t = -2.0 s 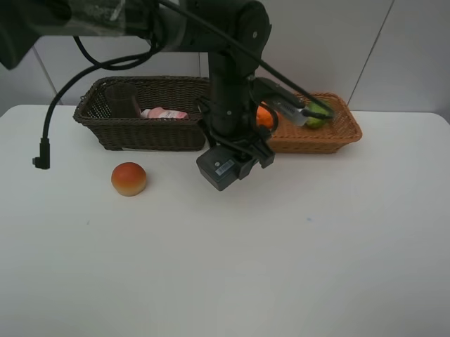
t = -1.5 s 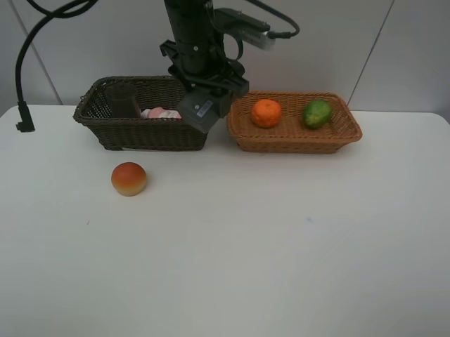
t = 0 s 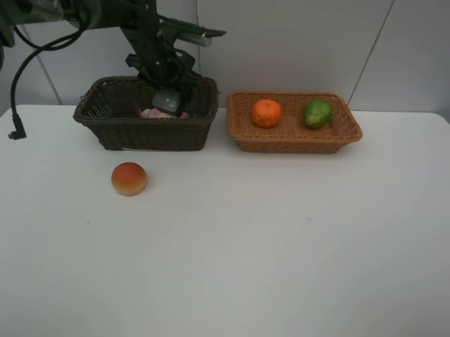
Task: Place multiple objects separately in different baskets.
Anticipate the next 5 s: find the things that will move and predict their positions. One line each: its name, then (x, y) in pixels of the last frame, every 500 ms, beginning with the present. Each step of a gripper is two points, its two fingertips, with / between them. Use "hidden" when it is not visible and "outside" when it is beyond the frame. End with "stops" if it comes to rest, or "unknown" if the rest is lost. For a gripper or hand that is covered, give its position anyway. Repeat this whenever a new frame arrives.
dark green bottle: (169, 98) (165, 102) (161, 106) stops
black gripper: (157, 92)/(185, 103) (154, 87)/(188, 101) (150, 83)/(191, 99) (146, 71)/(187, 90) (132, 37)/(174, 58) (94, 45)/(147, 66) (41, 98)/(101, 118) (21, 135)/(80, 145) (62, 147)/(110, 157) (87, 155)/(127, 167) (99, 162)/(136, 175)

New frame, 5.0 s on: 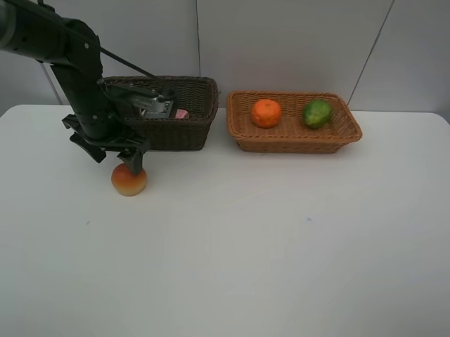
red-yellow peach: (129, 179) (129, 179) (129, 179) (129, 179) (129, 179) (129, 179) (128, 180) (127, 180) (148, 173) (171, 164) (223, 111)
black gripper: (99, 162)/(136, 175) (104, 157)/(138, 173) (110, 168)/(141, 186) (110, 172)/(139, 191) (110, 175)/(138, 195) (110, 176)/(139, 196) (112, 178)/(137, 196) (115, 179)/(135, 195) (136, 172)/(157, 188) (159, 162)/(181, 179) (211, 107)/(236, 123)

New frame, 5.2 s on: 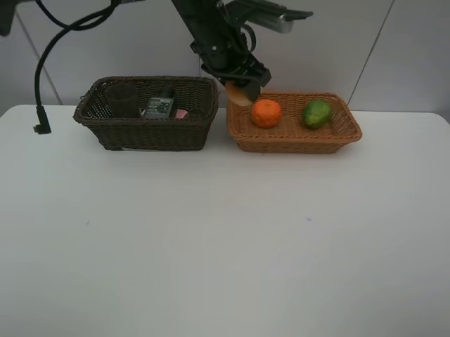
red-yellow peach: (241, 91) (262, 94) (266, 99) (265, 103) (262, 121) (252, 124) stops
black gripper: (229, 87)/(254, 103) (252, 92)/(275, 104) (257, 98)/(279, 109) (255, 102)/(277, 113) (249, 100)/(279, 113) (247, 100)/(279, 113) (249, 97)/(281, 117) (226, 53)/(262, 76) (182, 25)/(223, 49) (56, 77)/(106, 100) outside

